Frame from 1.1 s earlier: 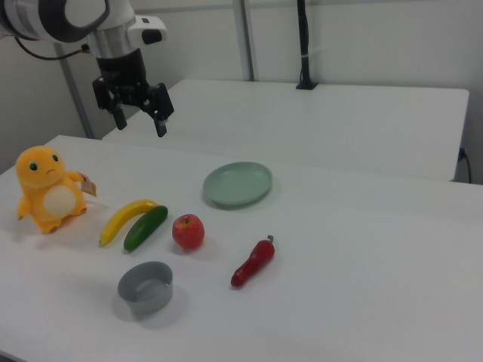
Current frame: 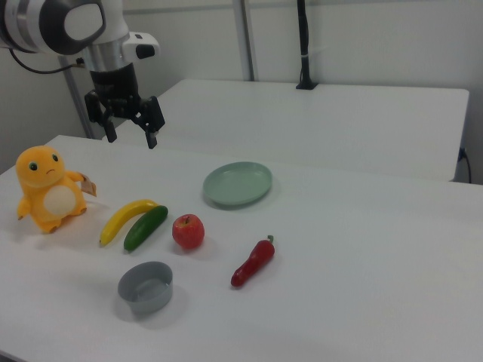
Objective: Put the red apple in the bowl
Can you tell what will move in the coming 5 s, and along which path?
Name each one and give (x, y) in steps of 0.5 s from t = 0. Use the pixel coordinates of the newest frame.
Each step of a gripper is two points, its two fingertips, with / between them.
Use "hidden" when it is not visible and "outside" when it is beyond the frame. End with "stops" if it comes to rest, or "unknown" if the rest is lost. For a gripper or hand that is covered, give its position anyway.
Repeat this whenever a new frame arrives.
red apple: (188, 232) (188, 232) (188, 232) (188, 232) (190, 232) (188, 228) (172, 212) (157, 197) (144, 195) (135, 237) (132, 264)
gripper: (154, 147)/(118, 141) (176, 152)/(141, 148) (189, 184)/(156, 179) (200, 212)/(168, 209) (207, 230)/(175, 229) (207, 235)/(179, 235) (206, 235)/(181, 234) (191, 194)/(165, 195) (154, 193)/(125, 192) (138, 246)/(110, 244) (151, 276)/(123, 274)

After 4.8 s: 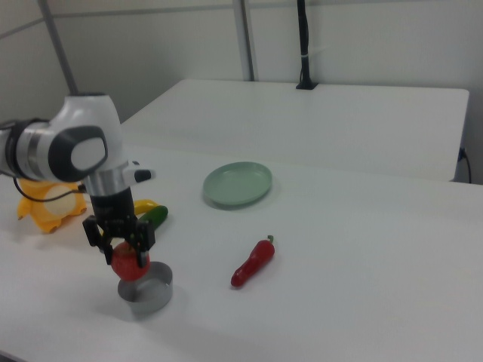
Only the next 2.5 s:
red apple: (131, 261) (135, 269) (139, 277) (143, 284) stops
gripper: (145, 265)/(116, 263) (155, 283)/(128, 280) (161, 284)/(128, 280) (163, 255)/(128, 252) (148, 168)/(112, 163) (149, 147)/(115, 138)

